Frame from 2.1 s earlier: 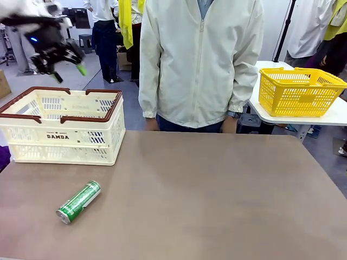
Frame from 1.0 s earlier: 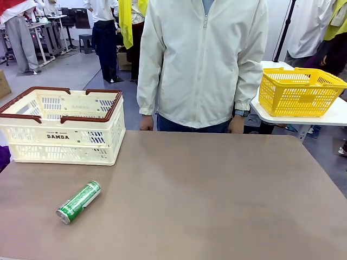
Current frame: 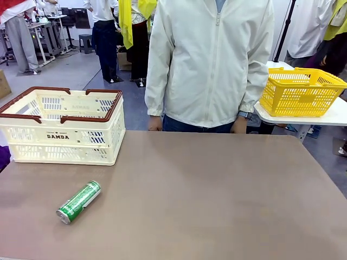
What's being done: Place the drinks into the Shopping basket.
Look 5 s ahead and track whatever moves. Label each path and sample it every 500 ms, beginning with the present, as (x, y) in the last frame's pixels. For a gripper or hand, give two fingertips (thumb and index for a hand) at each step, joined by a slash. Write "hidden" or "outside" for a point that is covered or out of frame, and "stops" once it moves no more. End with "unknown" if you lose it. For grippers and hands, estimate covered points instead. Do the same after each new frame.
human hand on the left: (160, 131)/(156, 134) (159, 130)/(155, 133) (157, 130)/(152, 132) (147, 130)/(143, 131) (143, 130)/(139, 132) (144, 131)/(139, 133) (144, 131)/(140, 133) (144, 131)/(139, 134) (145, 132)/(141, 135) (147, 133)/(143, 136) (149, 133)/(144, 136)
human hand on the right: (232, 132)/(236, 136) (224, 107)/(227, 113) (219, 87)/(220, 94) outside outside outside outside outside outside outside outside
robot's left gripper: outside (18, 146)/(6, 166) (62, 168)/(50, 159) (65, 168)/(53, 159) (80, 171)/(69, 159) (78, 178)/(65, 168) (88, 199)/(76, 189) (91, 205)/(79, 193) (91, 206)/(82, 198) (88, 205)/(81, 198) (83, 200)/(81, 194)

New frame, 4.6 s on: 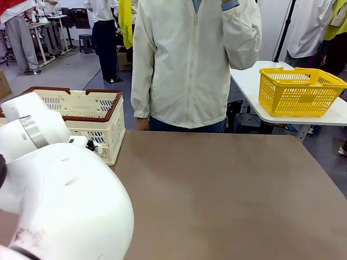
green soda can: hidden hidden (30, 194) (45, 165) (72, 106) (62, 87) (57, 86) (53, 95) hidden hidden hidden
human hand on the right: outside outside (221, 89)/(222, 96) (222, 130)/(226, 134) (221, 132)/(225, 137) (219, 133)/(223, 137) stops
robot's left gripper: (88, 205)/(81, 198) (72, 200)/(72, 195) (48, 197)/(52, 193) (60, 182)/(60, 180) (93, 93)/(85, 99) (77, 84)/(63, 87) (72, 83)/(57, 86) (66, 93)/(54, 93) (62, 116)/(51, 115) (63, 123)/(51, 122) (64, 120)/(45, 119)

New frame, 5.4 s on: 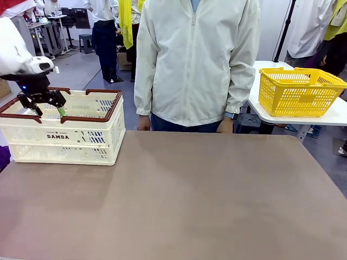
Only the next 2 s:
robot's left gripper: (63, 115)/(42, 115) (43, 76)/(34, 96) (4, 92)/(7, 118) (2, 99)/(6, 124) (2, 99)/(5, 124)

